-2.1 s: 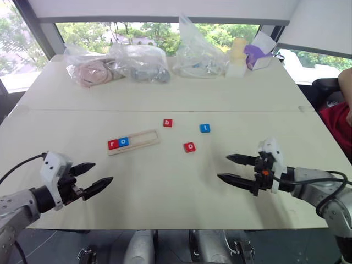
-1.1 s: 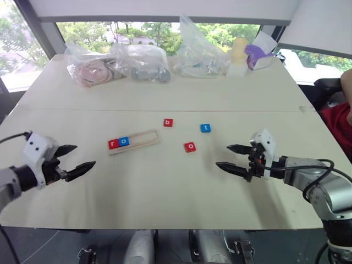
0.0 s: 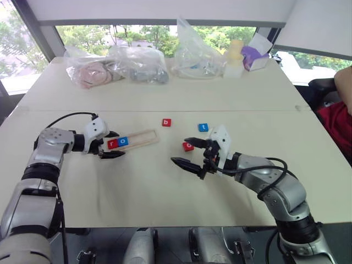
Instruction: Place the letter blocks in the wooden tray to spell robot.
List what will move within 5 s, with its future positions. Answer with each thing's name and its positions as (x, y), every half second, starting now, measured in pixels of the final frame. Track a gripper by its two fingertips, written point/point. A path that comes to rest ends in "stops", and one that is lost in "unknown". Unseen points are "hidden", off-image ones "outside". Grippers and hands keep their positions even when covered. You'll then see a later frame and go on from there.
wooden tray: (134, 142) (134, 142) (140, 147) (157, 160) (165, 161) stops
red letter r block: (113, 144) (114, 145) (119, 149) (136, 158) (144, 159) stops
blue letter o block: (124, 141) (124, 142) (130, 146) (147, 158) (155, 159) stops
red letter b block: (168, 123) (168, 123) (168, 123) (168, 123) (168, 123) (166, 123) (165, 123) (164, 123) (172, 122) (192, 119) (213, 117)
left gripper: (119, 135)/(125, 153) (121, 137)/(125, 153) (127, 140)/(130, 157) (146, 150)/(145, 170) (149, 149)/(151, 170) (125, 140)/(137, 155) (102, 131)/(122, 139) (99, 132)/(122, 138) (107, 135)/(129, 143) (119, 137)/(139, 149) (131, 139)/(149, 155)
right gripper: (184, 140)/(171, 158) (189, 136)/(174, 154) (200, 135)/(185, 151) (225, 137)/(208, 150) (217, 136)/(201, 148) (196, 127)/(181, 138) (174, 118)/(161, 127) (171, 117)/(155, 125) (179, 117)/(162, 123) (198, 114)/(185, 119) (216, 112)/(207, 116)

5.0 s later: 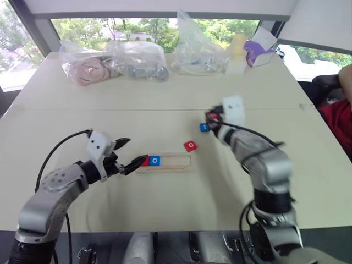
red letter b block: (213, 117) (221, 147) (220, 160) (220, 160) (215, 159) (189, 154) (169, 153) (167, 160) stops
left gripper: (131, 139)/(149, 155) (147, 151)/(158, 172) (155, 159)/(163, 182) (156, 158)/(162, 181) (150, 157)/(156, 181) (135, 154)/(143, 175) (122, 151)/(133, 171) (123, 152)/(134, 171) (124, 152)/(135, 171) (128, 149)/(139, 168) (145, 135)/(158, 155)
right gripper: (216, 112)/(207, 116) (227, 142)/(212, 147) (228, 154)/(208, 161) (222, 152)/(213, 169) (213, 150)/(210, 171) (187, 147)/(184, 163) (166, 147)/(163, 159) (165, 154)/(162, 166) (163, 152)/(160, 166) (169, 144)/(164, 165) (200, 130)/(181, 145)

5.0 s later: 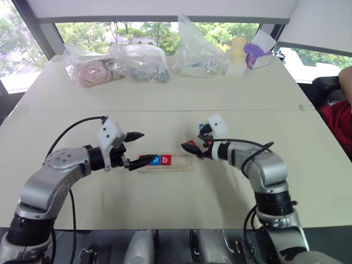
red letter o block: (190, 146) (192, 145) (199, 147) (214, 154) (223, 158) (223, 158) (217, 158) (200, 158) (184, 159) (178, 159) (178, 159)
left gripper: (145, 135)/(158, 155) (154, 140)/(165, 162) (161, 145)/(171, 169) (172, 152)/(179, 178) (166, 156)/(173, 181) (152, 162)/(159, 187) (148, 165)/(155, 191) (142, 161)/(150, 186) (137, 158)/(144, 182) (134, 156)/(142, 179) (134, 155)/(142, 178)
right gripper: (200, 130)/(181, 145) (194, 137)/(183, 148) (201, 141)/(194, 149) (217, 148)/(206, 155) (227, 150)/(212, 160) (221, 147)/(215, 166) (212, 149)/(210, 167) (196, 150)/(194, 166) (181, 152)/(178, 165) (177, 147)/(174, 161) (182, 135)/(177, 153)

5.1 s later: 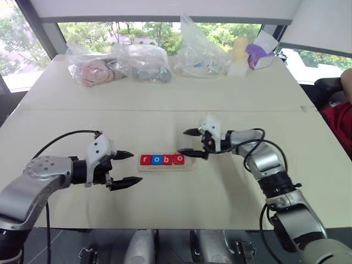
blue letter t block: hidden (205, 128) (206, 127) (217, 139) (225, 152) (225, 158) (225, 159) (226, 158) (213, 156) (192, 155) (189, 158)
left gripper: (134, 155)/(142, 178) (146, 135)/(158, 156) (150, 124)/(165, 142) (162, 140)/(173, 161) (171, 152)/(180, 177) (168, 150)/(176, 174) (156, 146)/(164, 170) (143, 148)/(152, 171) (136, 149)/(145, 172) (139, 151)/(147, 174) (140, 152)/(149, 175)
right gripper: (183, 133)/(178, 151) (204, 125)/(194, 138) (209, 122)/(202, 131) (220, 135)/(212, 143) (230, 148)/(217, 155) (232, 144)/(214, 155) (231, 135)/(217, 151) (226, 146)/(220, 159) (210, 150)/(209, 162) (189, 149)/(188, 161) (186, 151)/(185, 164)

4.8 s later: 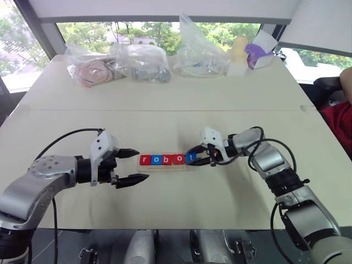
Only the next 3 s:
left gripper: (140, 152)/(149, 175) (140, 152)/(150, 174) (139, 152)/(149, 174) (138, 152)/(148, 174) (137, 151)/(148, 172) (136, 150)/(147, 171) (131, 151)/(142, 170)
right gripper: (188, 151)/(187, 164) (184, 152)/(183, 164) (190, 146)/(186, 162) (198, 140)/(191, 158) (200, 136)/(191, 156) (199, 133)/(190, 153) (203, 130)/(193, 150)

